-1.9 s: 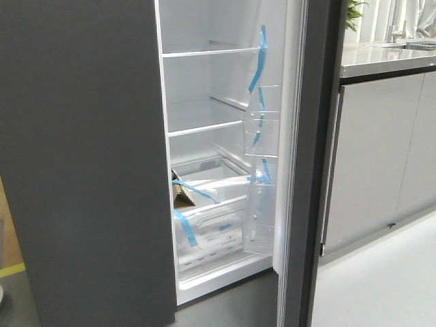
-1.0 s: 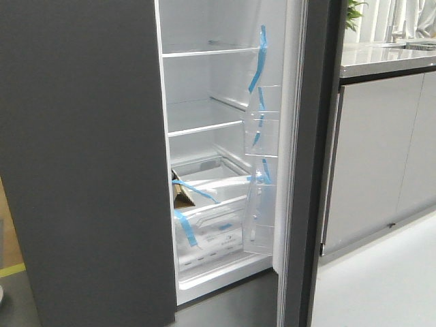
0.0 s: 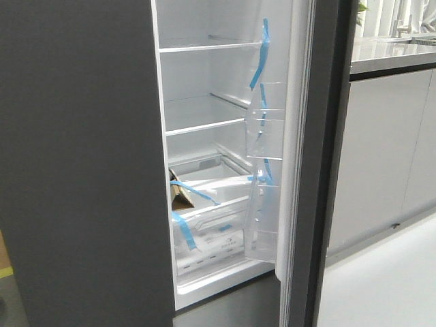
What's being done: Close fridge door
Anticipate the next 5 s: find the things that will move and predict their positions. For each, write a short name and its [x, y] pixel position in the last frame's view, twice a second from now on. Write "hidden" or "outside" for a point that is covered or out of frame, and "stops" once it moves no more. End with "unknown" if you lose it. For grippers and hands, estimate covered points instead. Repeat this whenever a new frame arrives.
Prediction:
dark gray fridge door: [311, 157] [323, 160] [330, 163] [342, 163] [352, 163] [362, 163] [367, 163] [370, 163] [373, 163] stops

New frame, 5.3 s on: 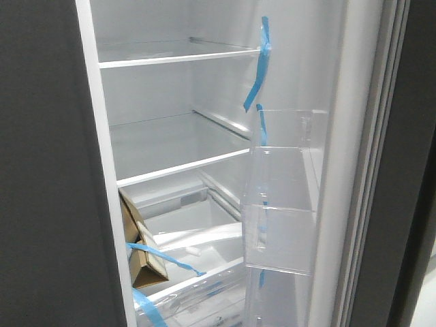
dark gray fridge door: [374, 163] [313, 163] [269, 161] [250, 160] [237, 159] [225, 158] stops

